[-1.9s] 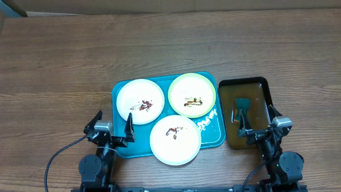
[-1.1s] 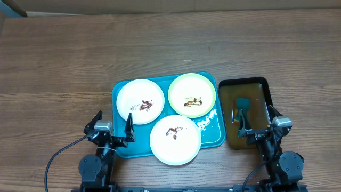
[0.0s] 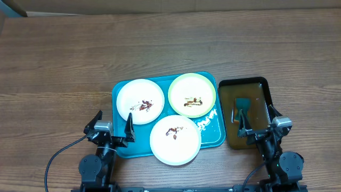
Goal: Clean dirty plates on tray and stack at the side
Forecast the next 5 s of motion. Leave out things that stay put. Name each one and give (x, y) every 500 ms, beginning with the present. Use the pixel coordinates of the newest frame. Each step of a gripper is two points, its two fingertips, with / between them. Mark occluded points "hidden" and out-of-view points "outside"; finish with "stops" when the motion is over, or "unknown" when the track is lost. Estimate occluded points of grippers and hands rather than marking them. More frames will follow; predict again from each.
robot's left gripper: (101, 112)/(129, 114) (101, 113)/(129, 114) (99, 120)/(127, 119) (100, 115)/(128, 112) (103, 115)/(130, 112) (103, 114)/(130, 110) (103, 115)/(130, 111) (118, 124)/(130, 122) (130, 133)/(141, 132) (141, 136)/(153, 136) (151, 139)/(152, 139)
robot's right gripper: (241, 112)/(269, 107) (241, 112)/(268, 108) (243, 112)/(269, 112) (239, 103)/(267, 106) (236, 98)/(255, 100) (234, 114)/(251, 117) (239, 116)/(244, 116) (243, 116)/(244, 116) stops

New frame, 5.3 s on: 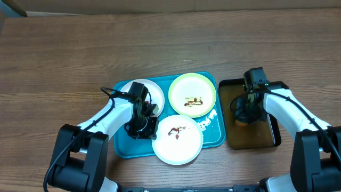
white plate: (177, 140) (178, 139) (178, 139) (178, 139) (178, 138) (180, 137) (180, 138) (179, 137) (173, 135) (164, 134) (155, 132)
green and yellow sponge: (242, 114) (230, 106) (197, 114) (173, 128) (171, 135) (181, 129) (193, 128) (200, 121) (212, 115) (228, 115) (245, 115)
robot's left gripper: (153, 138)/(153, 138) (154, 137)/(154, 137) (154, 137)/(154, 137) (154, 137)/(154, 137) (154, 136)/(154, 136) (155, 136)/(155, 136) (156, 137)/(156, 137) (155, 137)/(155, 137) (149, 133)/(149, 133) (134, 129)/(134, 129) (127, 133)/(127, 133)
robot's right gripper: (244, 117)/(244, 118) (239, 103)/(239, 103) (198, 117)/(198, 117) (173, 135)/(173, 135) (171, 137)/(171, 137) (183, 131)/(183, 131) (198, 136)/(198, 136) (204, 120)/(204, 120) (234, 110)/(234, 110) (260, 111)/(260, 111) (252, 119)/(252, 119)

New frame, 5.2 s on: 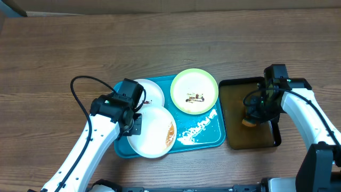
white plate: (152, 131) (156, 118) (159, 109) (158, 104) (161, 107) (162, 107) (158, 101) (122, 92) (85, 87) (80, 95) (81, 96)
green and yellow sponge: (251, 115) (249, 112) (239, 111) (238, 113) (244, 114) (247, 115) (246, 115) (246, 104) (245, 108) stops
robot's left gripper: (126, 127)/(126, 127) (136, 113)/(136, 113) (137, 104)/(137, 104) (138, 101)/(138, 101) (145, 106)/(145, 106) (143, 104)/(143, 104) (140, 101)/(140, 101) (97, 97)/(97, 97) (60, 100)/(60, 100) (58, 110)/(62, 107) (78, 90)/(91, 81)
robot's right gripper: (252, 118)/(252, 118) (250, 113)/(250, 113) (240, 116)/(240, 116) (238, 117)/(238, 117) (248, 121)/(248, 121) (247, 121)/(247, 121) (246, 121)/(246, 121) (248, 108)/(248, 108) (246, 113)/(246, 113) stops

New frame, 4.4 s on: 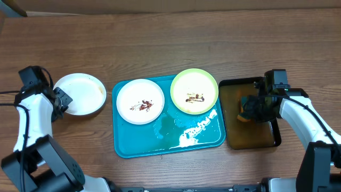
white plate: (141, 101) (141, 101) (141, 101) (141, 101) (141, 101) (141, 101) (142, 102) (148, 104) (148, 106) stops
robot's left gripper: (59, 108)/(59, 108) (67, 97)/(79, 86) (106, 86)/(123, 83) (111, 90)/(126, 89) (113, 89)/(125, 88) (117, 87)/(129, 88) (120, 97)/(125, 97) (125, 107)/(125, 107) (125, 113)/(125, 113) stops
robot's right gripper: (246, 114)/(246, 114) (246, 114)/(246, 114) (239, 112)/(254, 116) (235, 110)/(258, 116) (235, 110)/(258, 116) (235, 110)/(258, 116) (235, 111)/(258, 117) (238, 113)/(256, 118) (238, 109)/(252, 112) (239, 109)/(254, 112) (242, 113)/(246, 114)

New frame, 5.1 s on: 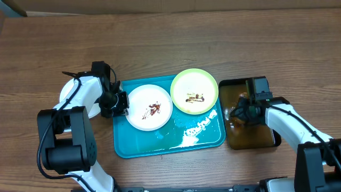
green-rimmed plate: (194, 91) (194, 91) (194, 91) (195, 89) (196, 87) (196, 85) stops
green and yellow sponge: (241, 111) (242, 112) (242, 117) (243, 112) (217, 91) (171, 106) (160, 111) (150, 116) (153, 114) (160, 109) (166, 105)
robot's right gripper: (244, 113)/(244, 114) (246, 111)/(246, 111) (245, 119)/(245, 119) (246, 118)/(246, 118) (214, 93)/(214, 93) (169, 112)/(169, 111) (158, 117)/(158, 117) (155, 119)/(156, 119) (150, 122)/(150, 122) (161, 110)/(161, 110) (166, 107)/(166, 107)

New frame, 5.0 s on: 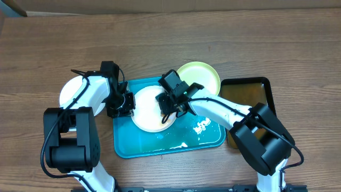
green-rimmed plate: (197, 85) (197, 85) (197, 85) (197, 85) (197, 85) (196, 83) (195, 82) (194, 81) (194, 80) stops
green and yellow sponge: (166, 105) (163, 99) (162, 103) (159, 110) (167, 103) (168, 105) (166, 103) (165, 101) (173, 106) (164, 110) (174, 106)
robot's right gripper: (166, 107)/(166, 107) (162, 100)/(162, 100) (167, 104)/(167, 104) (161, 116)/(162, 116) (173, 101)/(173, 101) (173, 100)/(173, 100) (167, 113)/(167, 113) (168, 97)/(168, 97) (177, 107)/(177, 107) (166, 113)/(167, 112) (181, 106)/(181, 106)

